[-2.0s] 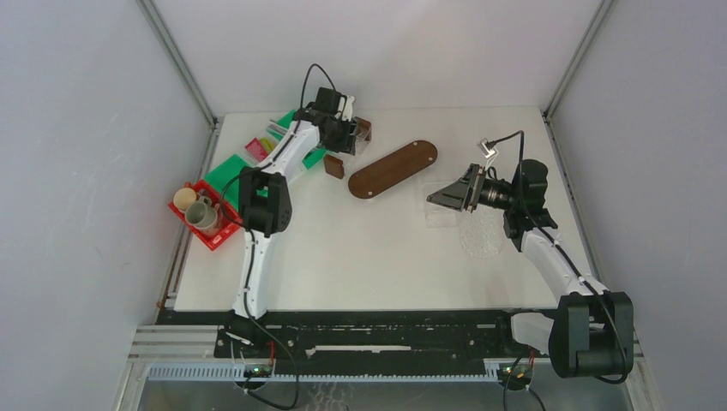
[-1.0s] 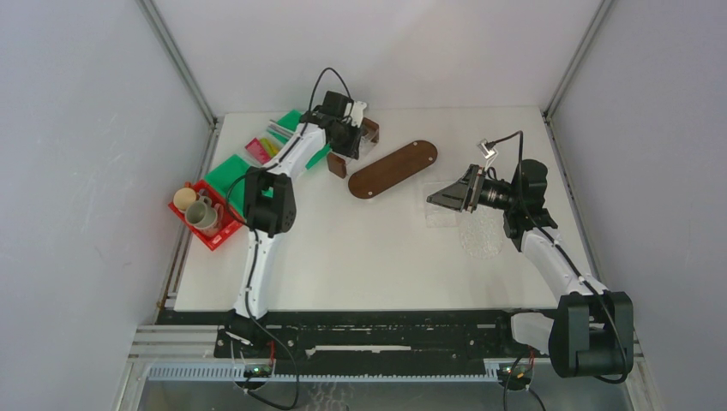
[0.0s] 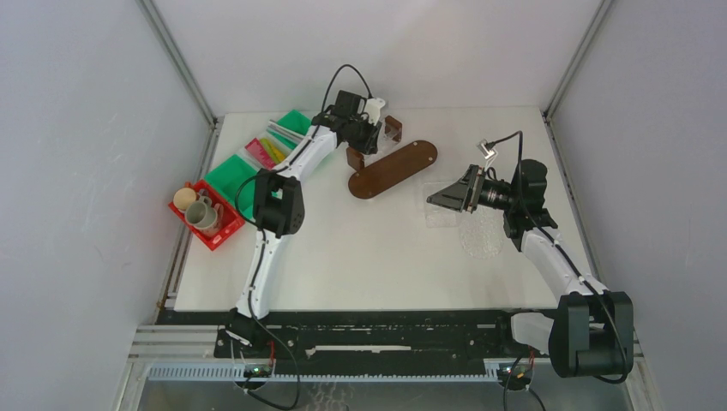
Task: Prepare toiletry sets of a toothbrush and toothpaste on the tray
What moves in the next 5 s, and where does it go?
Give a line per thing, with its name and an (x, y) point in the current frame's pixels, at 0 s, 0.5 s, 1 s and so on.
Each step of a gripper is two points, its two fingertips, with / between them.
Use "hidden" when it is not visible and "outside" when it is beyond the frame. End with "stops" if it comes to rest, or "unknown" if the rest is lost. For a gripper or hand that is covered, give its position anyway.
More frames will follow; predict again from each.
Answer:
robot's left gripper: (372, 149)/(377, 152) (371, 148)/(375, 152) (368, 149)/(373, 155) (360, 132)/(372, 141) (323, 150)/(339, 155) (276, 178)/(298, 175) (241, 179)/(268, 175) (206, 212)/(231, 202) (205, 207)/(224, 198) (201, 212)/(211, 205) (209, 207)/(209, 207)
robot's right gripper: (427, 198)/(433, 197) (427, 198)/(433, 197) (427, 198)/(433, 197) (427, 200)/(432, 197) (427, 206)/(431, 198) (424, 209)/(430, 200) (422, 211)/(428, 202) (419, 212)/(426, 203) stops

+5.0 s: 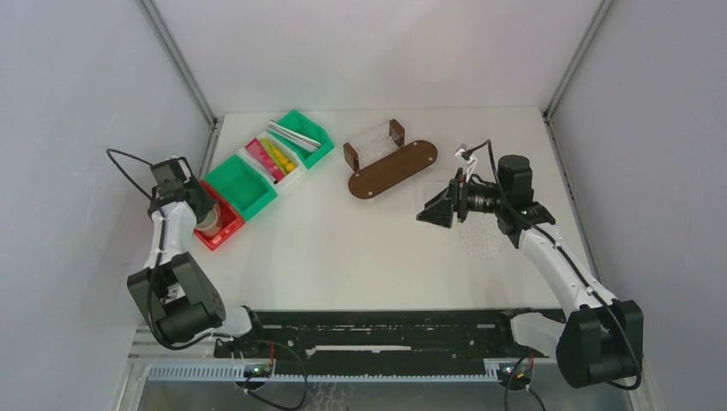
olive-grey mug: (200, 215) (208, 208) (279, 192) (360, 204) (390, 242) (397, 246) (395, 246) (394, 245) (396, 243) stops
robot's left gripper: (209, 207)/(209, 207) (213, 199)/(213, 199) (283, 186)/(283, 186) (366, 208)/(366, 208) (393, 247)/(393, 247) (403, 250)/(403, 250) (402, 251)/(402, 251) (399, 250)/(399, 250) (401, 247)/(401, 247) stops
robot's right gripper: (417, 216)/(424, 206) (417, 216)/(424, 206) (415, 219)/(422, 207) (414, 241)/(416, 221) (414, 254)/(414, 230) (408, 258)/(408, 242) stops

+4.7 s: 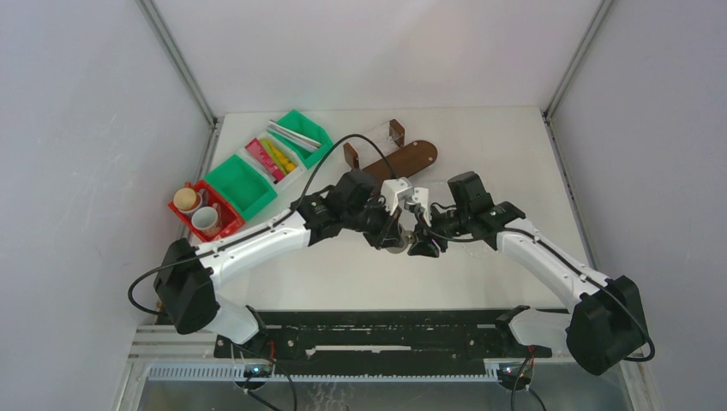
robot's left gripper: (403, 244)/(403, 244) (402, 245)/(402, 245) (402, 245)/(402, 245) (405, 245)/(405, 245) (403, 243)/(406, 245) (366, 223)/(379, 229) (377, 238)/(387, 235) (396, 243)/(396, 243) (382, 237)/(382, 237) (377, 242)/(377, 242) (380, 243)/(380, 243)
robot's right gripper: (407, 253)/(408, 242) (408, 253)/(409, 242) (408, 248)/(410, 235) (408, 241)/(409, 232) (409, 237)/(409, 237) (413, 236)/(413, 236) (413, 239)/(413, 239) (413, 241)/(413, 241) (409, 251)/(409, 240) (405, 258)/(405, 246) (403, 255)/(403, 253)

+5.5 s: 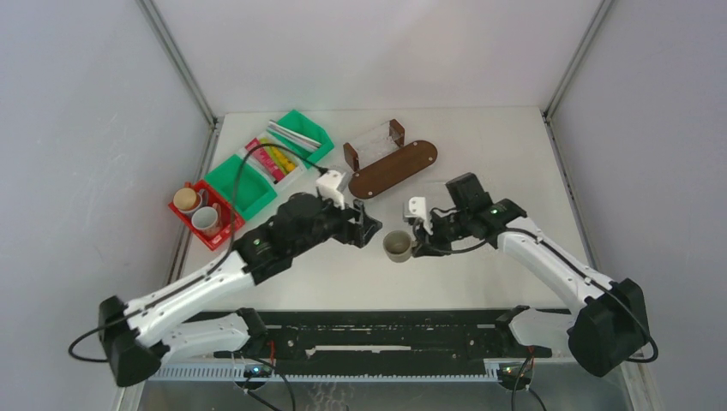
olive-grey mug: (399, 246) (469, 182) (489, 176) (480, 174) (479, 180) stops
robot's left gripper: (358, 213)/(381, 223) (341, 206)/(370, 217) (341, 198)/(370, 211) (341, 199)/(370, 212) (343, 200)/(371, 214) (343, 201)/(371, 214) (344, 202)/(372, 216) (320, 193)/(349, 196) (254, 185)/(275, 172) (216, 192)/(234, 177) (211, 206)/(222, 201)
robot's right gripper: (413, 252)/(413, 249) (488, 187)/(490, 185) (494, 194)/(496, 193) (485, 183)/(487, 182) (482, 191)/(485, 190) (484, 196)/(493, 191) (500, 182)/(519, 171) (457, 190)/(470, 169) (440, 200)/(451, 180) (433, 203)/(443, 182) (432, 204)/(443, 183)

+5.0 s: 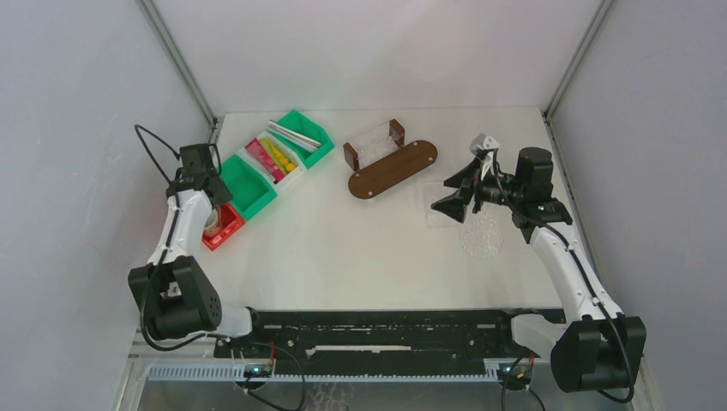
pink mug with white interior: (208, 220) (208, 220) (208, 219) (207, 213) hidden (307, 209) (382, 235) (405, 242) (405, 244) (406, 245) (412, 242)
robot's left gripper: (211, 206)/(222, 201) (211, 214)/(220, 209) (219, 218)/(220, 217) (215, 209)/(215, 209) (226, 197)/(226, 197) (316, 209)/(316, 209) (384, 242)/(384, 242) (404, 250)/(404, 250) (403, 255)/(403, 255) (402, 245)/(408, 253) (394, 226)/(405, 240)
robot's right gripper: (431, 204)/(443, 183) (430, 205)/(441, 184) (429, 206)/(441, 184) (429, 206)/(441, 184) (426, 212)/(435, 188) (422, 253)/(417, 218) (423, 254)/(417, 223) (417, 255)/(411, 231) (409, 248)/(408, 244) (410, 245)/(410, 245) (421, 240)/(421, 240)

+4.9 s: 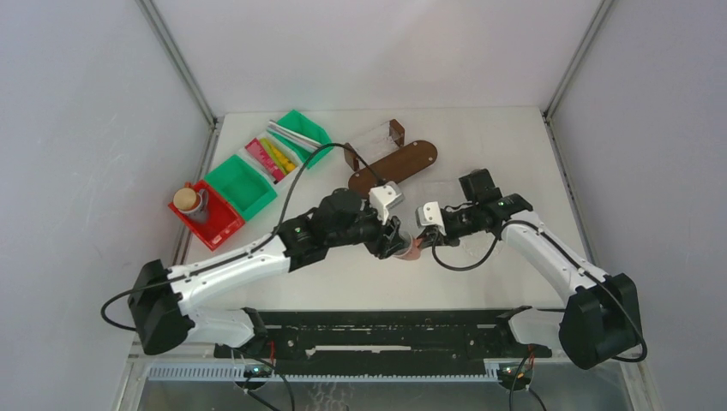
pink mug with white interior: (407, 246) (426, 229) (466, 211) (480, 208) (485, 209) (486, 213) (484, 217) (485, 220) (487, 221) (490, 222) (493, 223)
robot's left gripper: (398, 231)/(408, 243) (372, 220)/(390, 237) (356, 202)/(382, 216) stops
robot's right gripper: (418, 241)/(418, 241) (437, 229)/(437, 229) (483, 211)/(483, 211) (494, 212)/(494, 212) (501, 210)/(501, 210) (500, 214)/(500, 214) (497, 218)/(497, 218) (497, 223)/(498, 221) (498, 226)/(501, 221) (495, 233)/(503, 217) (496, 236)/(507, 215)

